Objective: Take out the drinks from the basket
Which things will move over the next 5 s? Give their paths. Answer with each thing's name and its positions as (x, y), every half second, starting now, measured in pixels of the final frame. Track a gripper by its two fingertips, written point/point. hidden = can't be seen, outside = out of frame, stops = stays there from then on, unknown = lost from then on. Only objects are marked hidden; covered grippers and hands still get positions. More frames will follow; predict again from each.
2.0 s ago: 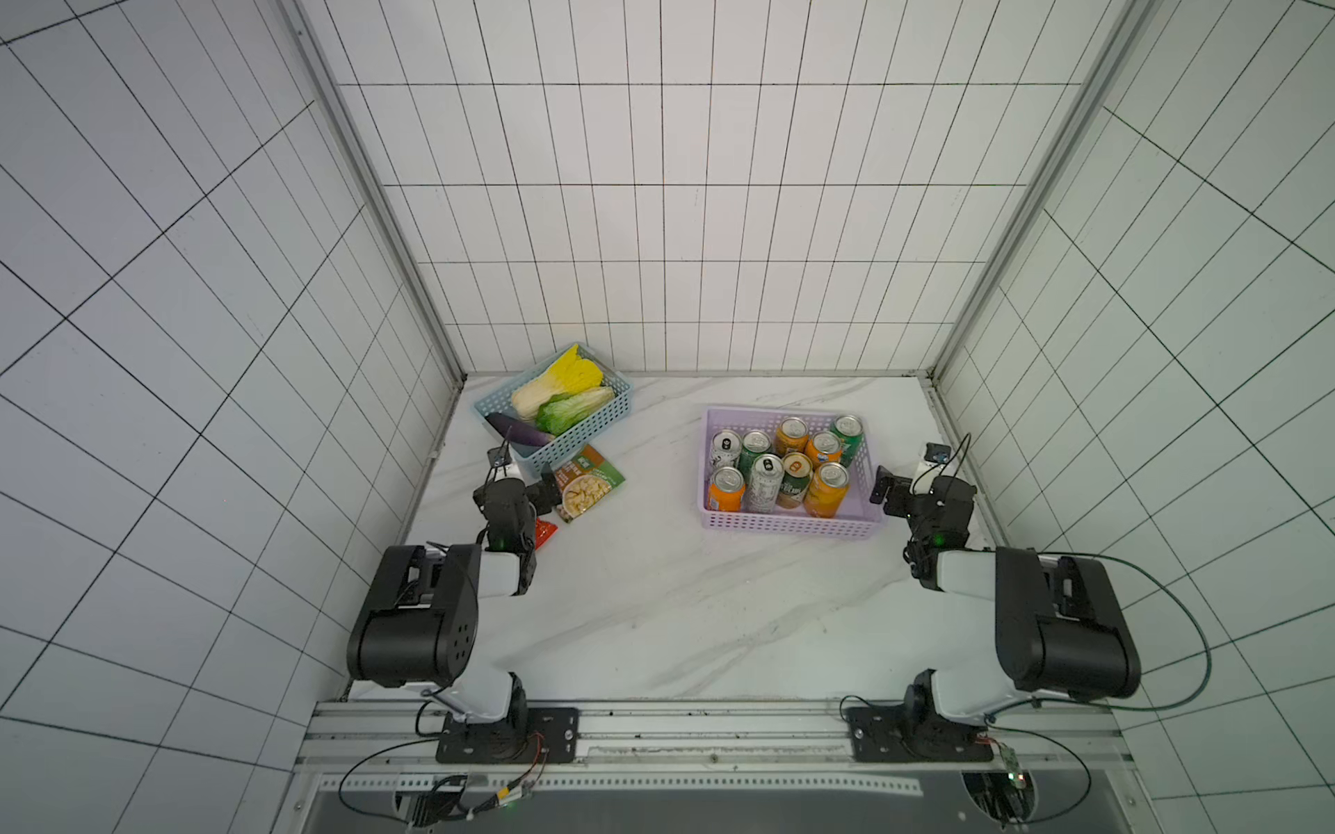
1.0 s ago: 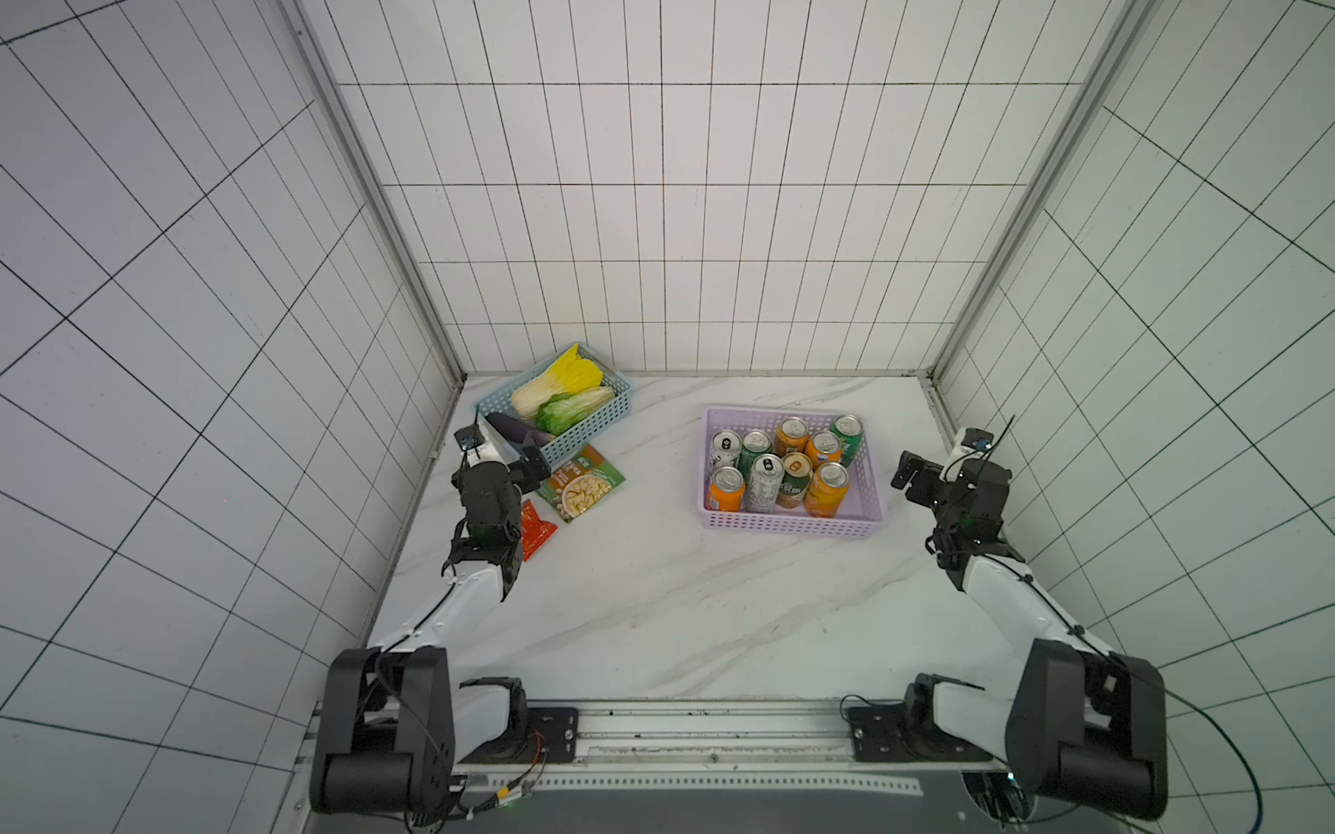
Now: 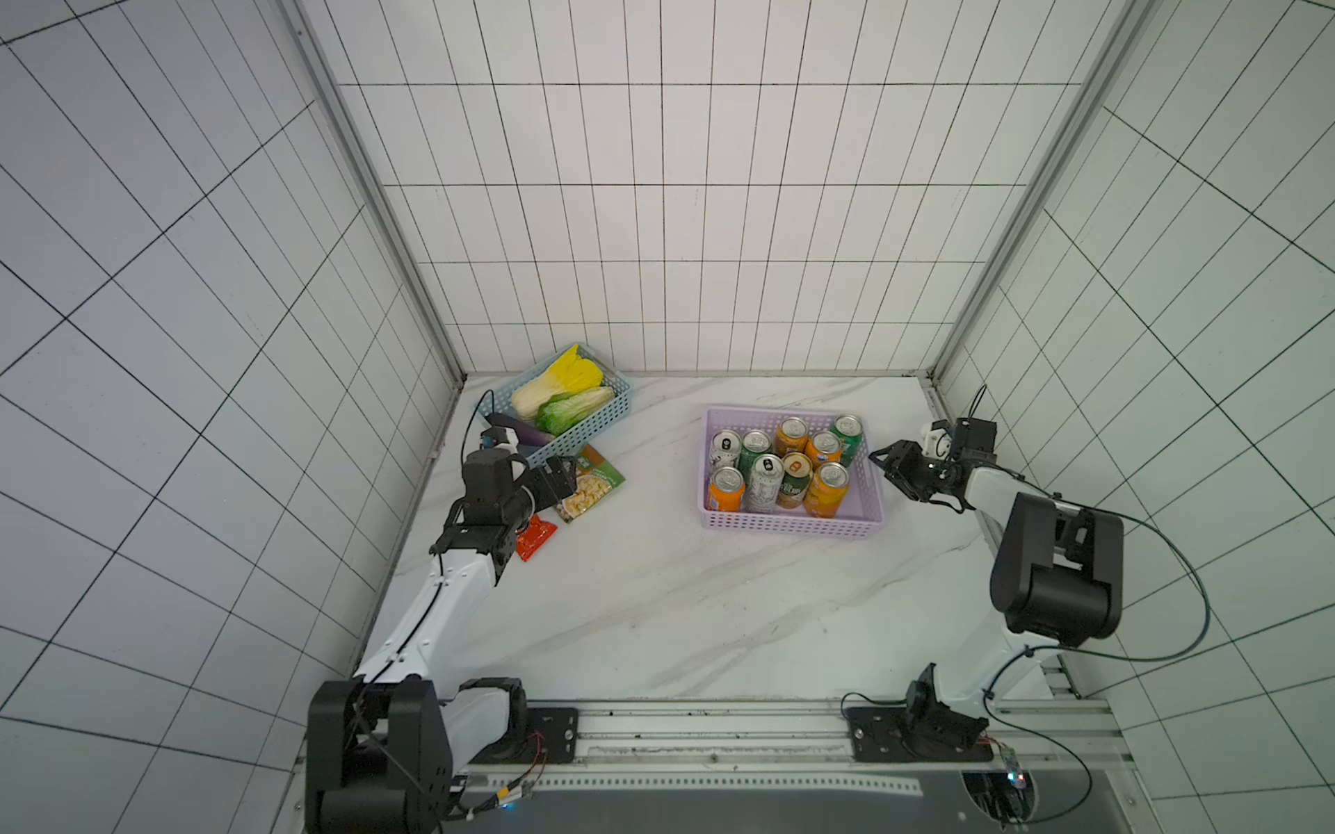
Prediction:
purple plastic basket: (788, 473) (788, 473) (778, 469) (742, 468) (722, 471) stops
silver can: (724, 455) (724, 455) (711, 457) (675, 459) (655, 463) (655, 463) (655, 463) (655, 463) (655, 463) (652, 455) (634, 444)
silver can: (763, 484) (763, 484) (753, 482) (717, 483) (697, 486) stops
orange can: (726, 492) (726, 492) (715, 492) (680, 495) (661, 498) stops
yellow-orange can: (826, 490) (826, 490) (816, 486) (778, 482) (759, 484) stops
robot's left gripper: (529, 482)/(571, 463) (528, 487)/(569, 466) (527, 486)/(568, 465) (534, 481)/(574, 461) (569, 462)/(607, 446) (616, 453)/(663, 453) (629, 447)/(669, 454) (648, 448)/(676, 456) (649, 449)/(674, 457) (642, 436)/(668, 443) (616, 407)/(647, 414)
robot's right gripper: (871, 455)/(886, 473) (855, 461)/(864, 470) (838, 456)/(848, 462) (795, 452)/(805, 457) (781, 453)/(792, 457) (809, 433)/(838, 441) (837, 460)/(886, 473) stops

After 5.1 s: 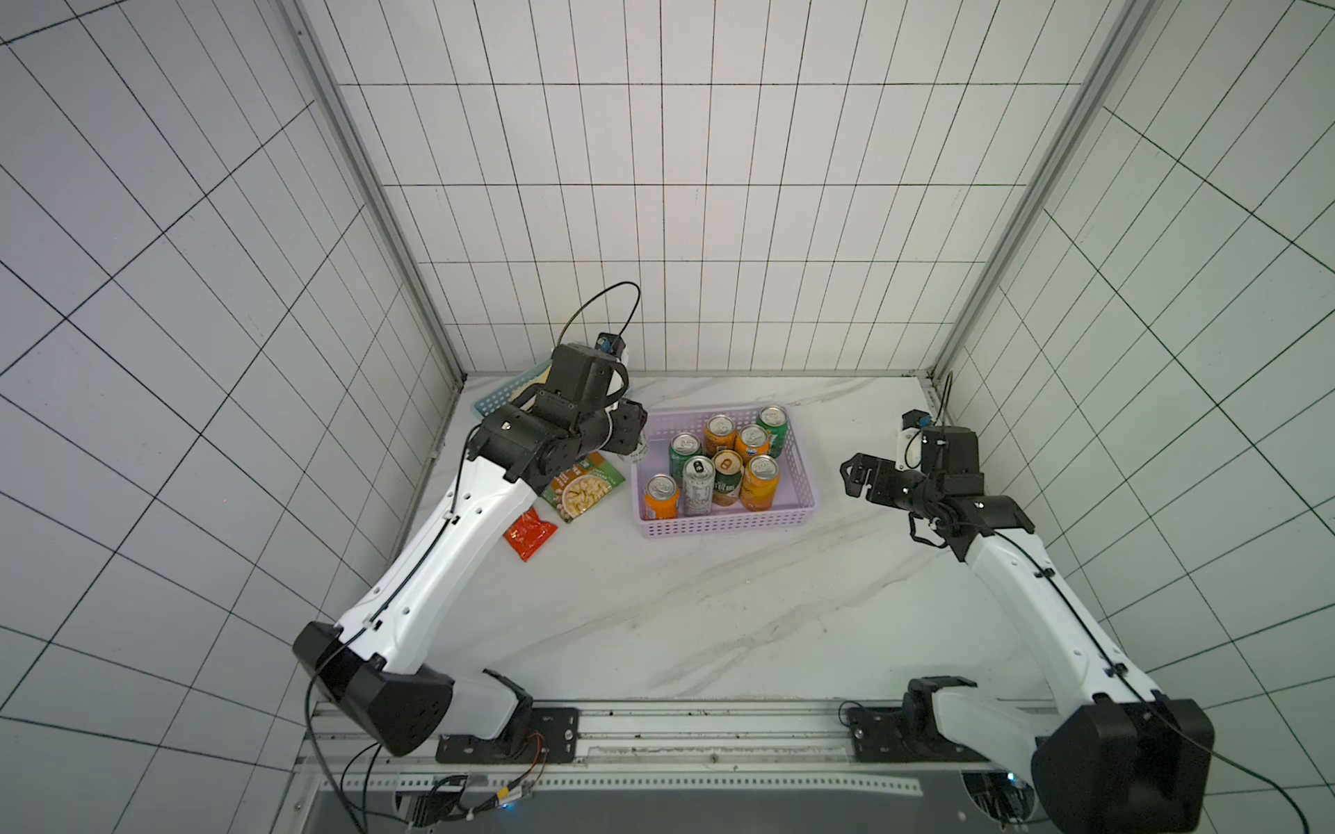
silver can: (630, 442) (609, 502) (616, 530) (619, 544) stops
robot's left gripper: (608, 411)/(639, 418) (580, 480)/(612, 485) (594, 508)/(623, 512) (602, 522)/(630, 525) (604, 520)/(634, 524) (601, 499)/(644, 505) (640, 453)/(690, 467) (681, 450)/(728, 472) (682, 466)/(721, 487) stops

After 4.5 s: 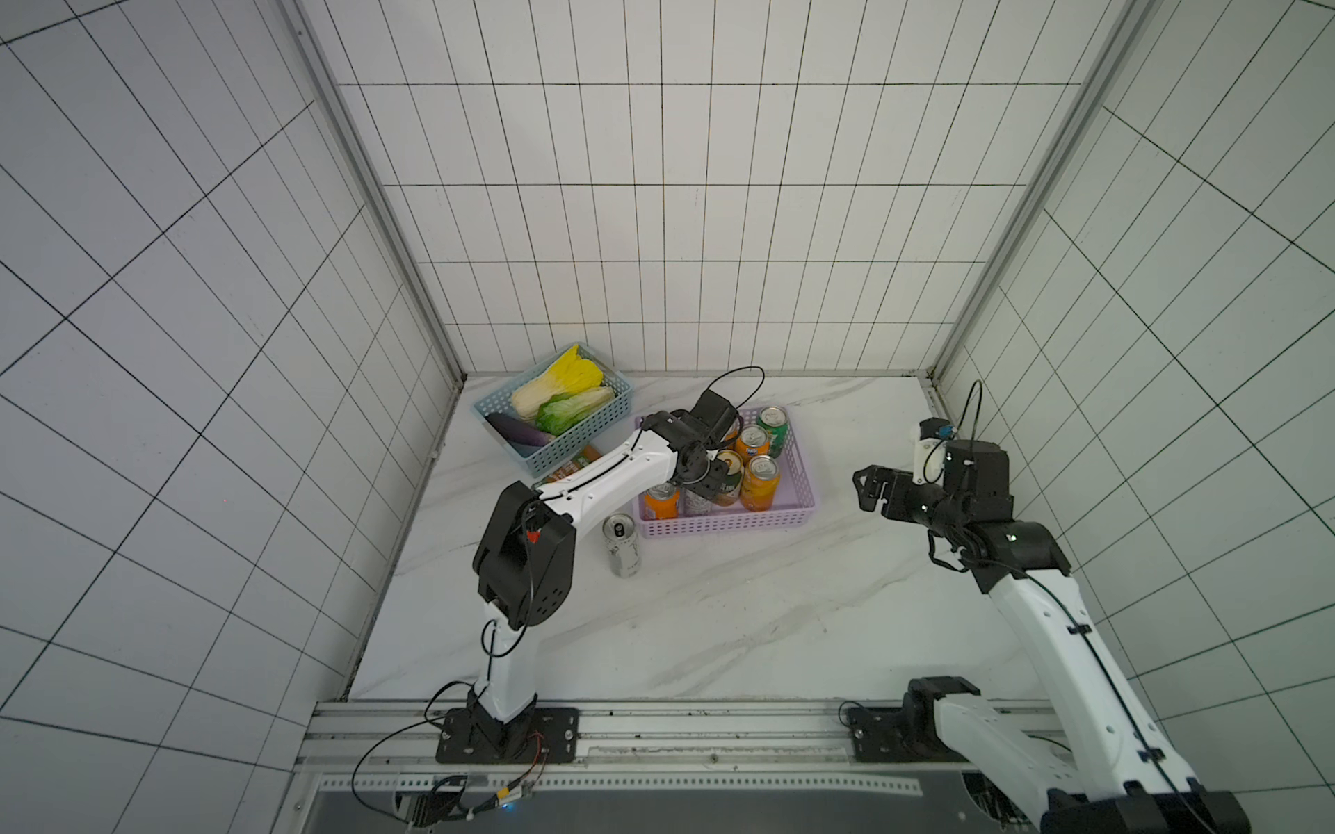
silver can: (701, 486) (702, 483) (703, 480) (701, 486) (684, 514) (672, 530) (667, 536) stops
robot's left gripper: (687, 471)/(714, 486) (688, 473)/(712, 486) (690, 462)/(716, 475) (685, 464)/(713, 479) (666, 492)/(695, 508) (657, 506)/(686, 521) (654, 521)/(682, 535) (656, 522)/(684, 535) (655, 526)/(683, 540) (652, 520)/(687, 536) (651, 498)/(697, 520)

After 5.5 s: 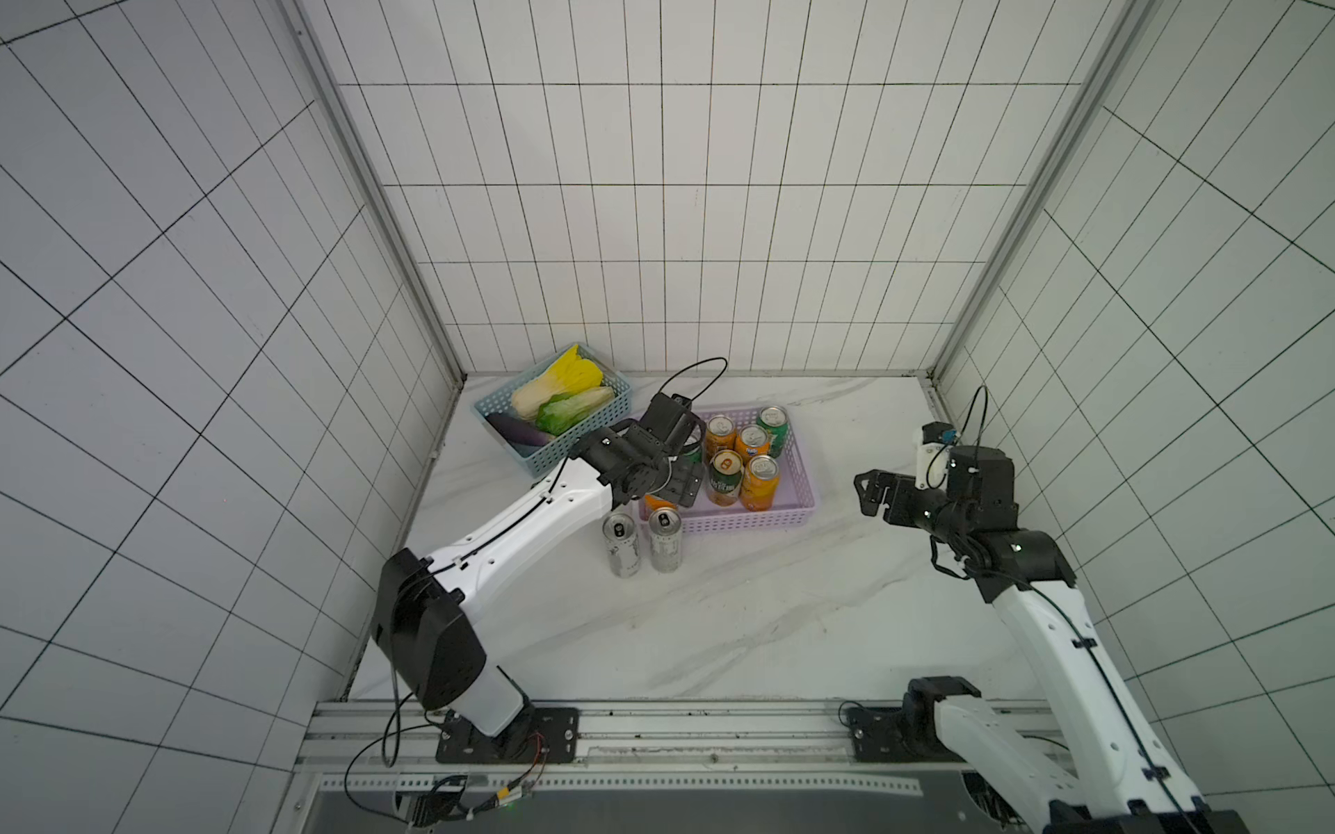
orange can: (661, 498) (661, 498) (661, 498) (662, 498) (663, 496) (672, 492) (692, 486) (718, 502) (720, 516) (723, 533) (720, 546)
robot's left gripper: (642, 462)/(691, 481) (641, 460)/(686, 478) (643, 479)/(684, 497) (649, 486)/(685, 503) (651, 487)/(680, 501) (659, 480)/(688, 497) (678, 460)/(709, 480) (707, 476)/(737, 500) (712, 488)/(741, 513) (715, 508)/(744, 532) (714, 522)/(741, 545)

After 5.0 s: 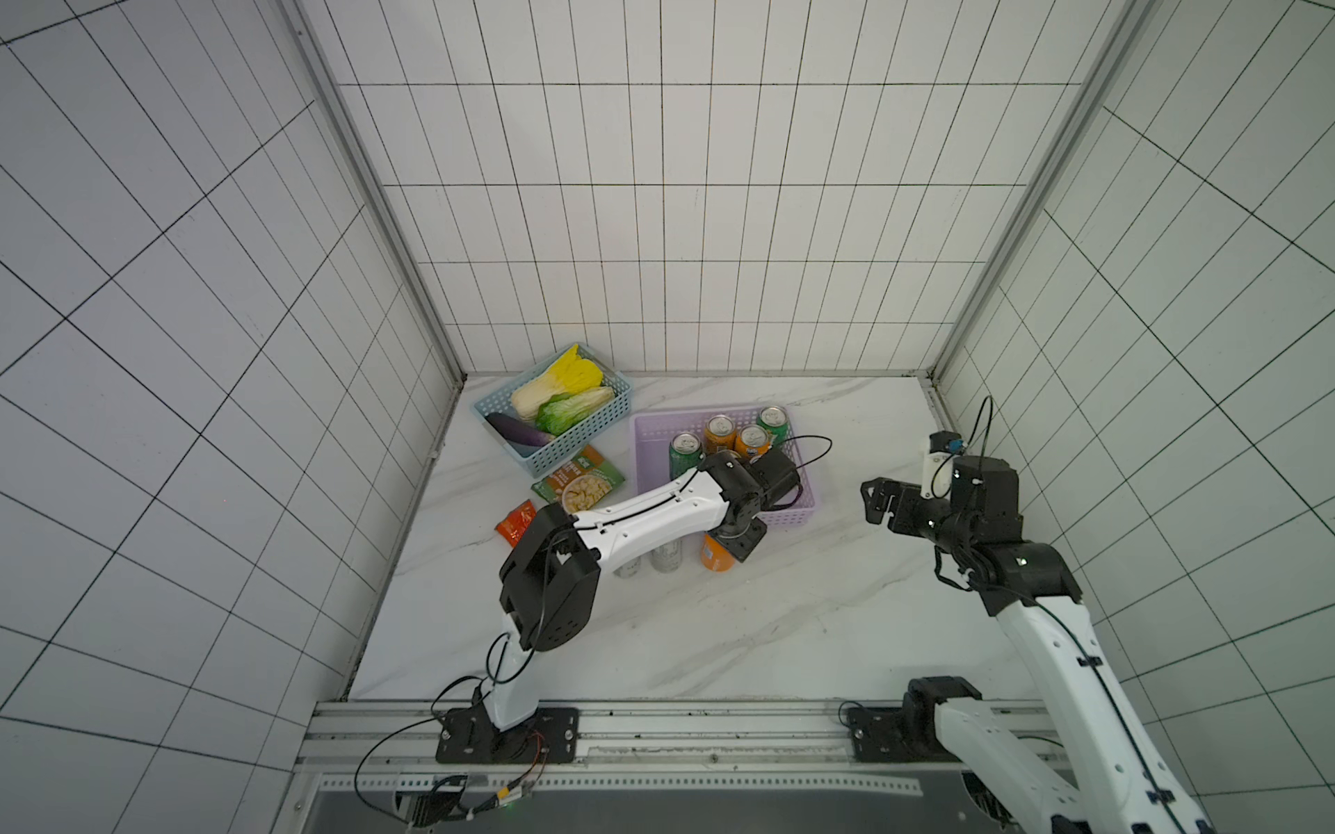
robot's left gripper: (714, 522)/(741, 545) (712, 526)/(740, 549) (709, 523)/(740, 549) (708, 516)/(744, 544) (698, 481)/(742, 509) (629, 438)/(680, 448) (538, 424)/(585, 413) (516, 437)/(563, 421) stops
robot's right gripper: (863, 487)/(918, 497) (863, 487)/(918, 497) (863, 487)/(918, 497) (862, 488)/(917, 498) (854, 489)/(908, 499) (822, 478)/(874, 480) (779, 485)/(828, 473) (752, 495)/(796, 476) (742, 492)/(781, 474) (743, 490)/(774, 475) (748, 480)/(778, 466)

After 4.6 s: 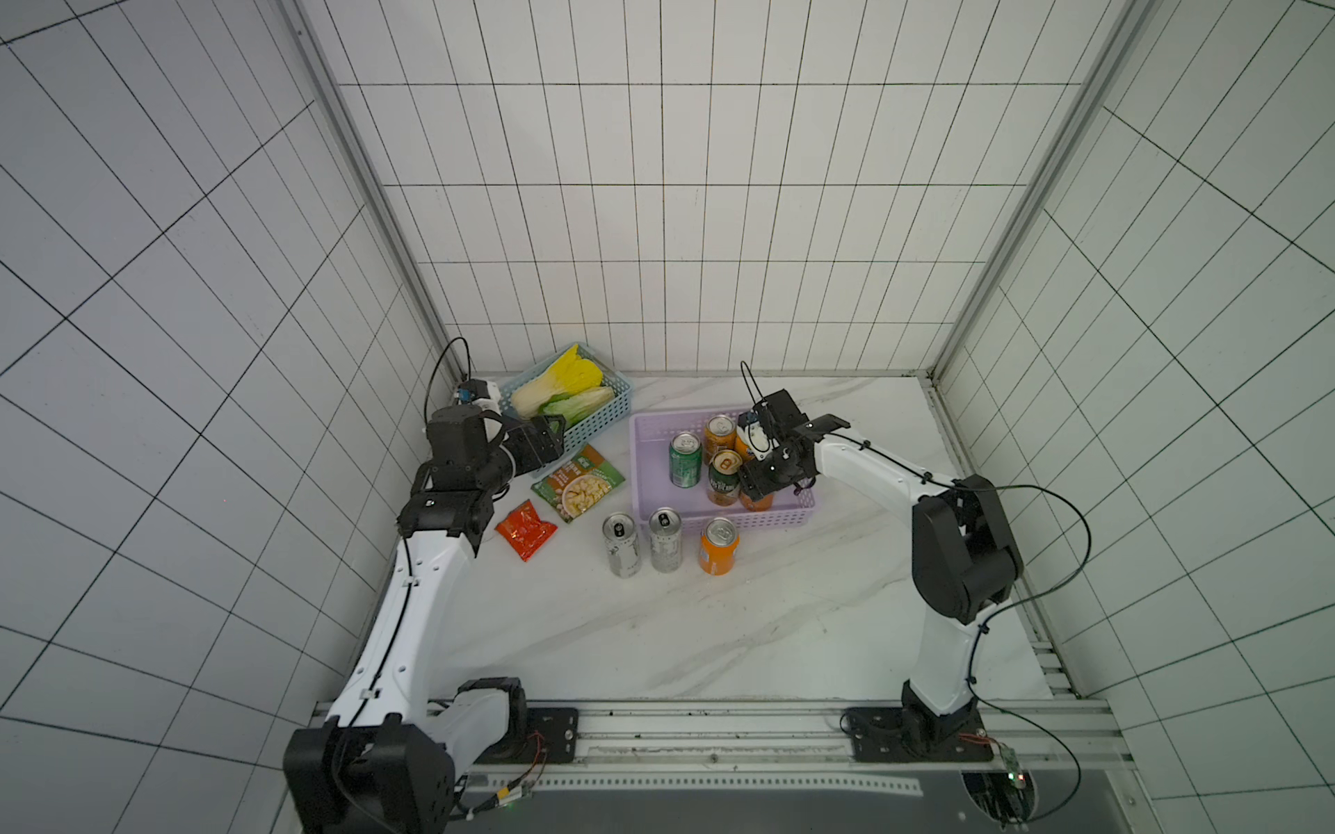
yellow-orange can: (759, 484) (761, 477) (761, 478) (764, 500) (768, 528) (767, 540) stops
robot's right gripper: (744, 490)/(774, 475) (750, 476)/(780, 462) (752, 479)/(784, 461) (753, 502)/(788, 482) (759, 534)/(794, 515) (756, 542)/(791, 525) (752, 549)/(786, 533) (750, 550)/(784, 535) (745, 550)/(786, 532) (752, 540)/(800, 522) (739, 499)/(787, 483)

